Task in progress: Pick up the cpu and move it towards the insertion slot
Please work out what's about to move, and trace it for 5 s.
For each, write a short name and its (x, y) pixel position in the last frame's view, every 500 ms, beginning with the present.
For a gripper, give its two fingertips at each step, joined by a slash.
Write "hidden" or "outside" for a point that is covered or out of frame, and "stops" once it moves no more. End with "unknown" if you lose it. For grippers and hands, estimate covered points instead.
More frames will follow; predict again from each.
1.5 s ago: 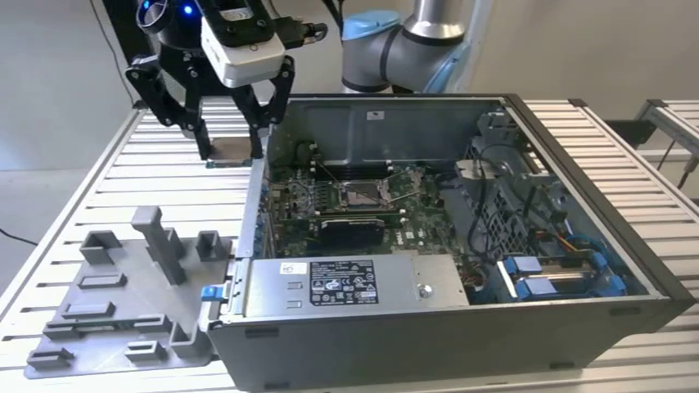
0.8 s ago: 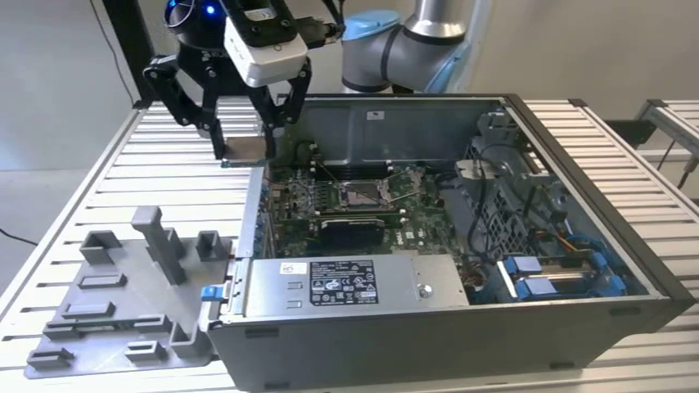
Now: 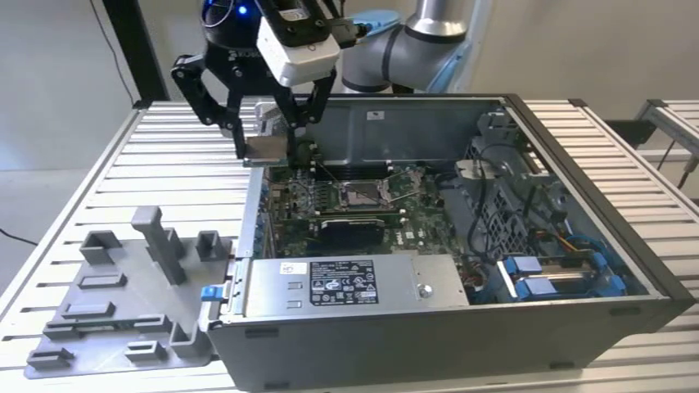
square metal-topped CPU: (265, 151) (283, 150) (301, 150) (319, 150) (335, 149) (351, 148) (366, 147) (378, 146) stops
gripper: (276, 153)/(276, 153) (294, 153)/(294, 153) (311, 152)/(311, 152) (326, 152)/(326, 152) (342, 152)/(342, 152) (357, 151)/(357, 151) (371, 151)/(371, 151) (382, 151)/(382, 151) (387, 151)/(387, 151) stops

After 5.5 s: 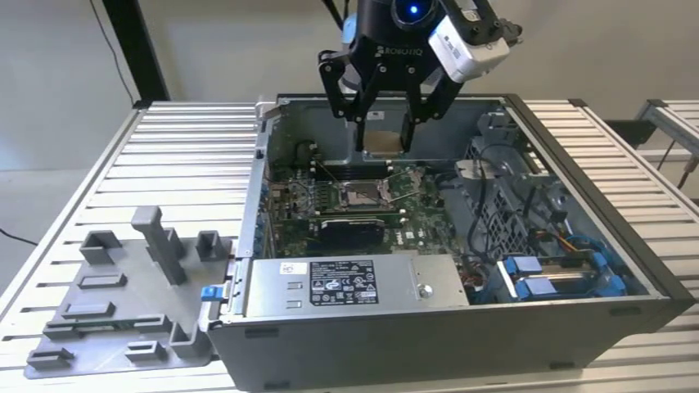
square metal-topped CPU: (382, 144) (380, 138) (378, 131) (377, 124) (375, 117) (373, 110) (373, 107) (373, 104) (373, 101) stops
gripper: (387, 147)/(387, 147) (385, 141)/(385, 141) (384, 135)/(384, 135) (382, 128)/(382, 128) (379, 121)/(379, 121) (377, 115)/(377, 115) (376, 109)/(376, 109) (374, 105)/(374, 105) (374, 103)/(374, 103) (375, 103)/(375, 103) (380, 101)/(380, 101)

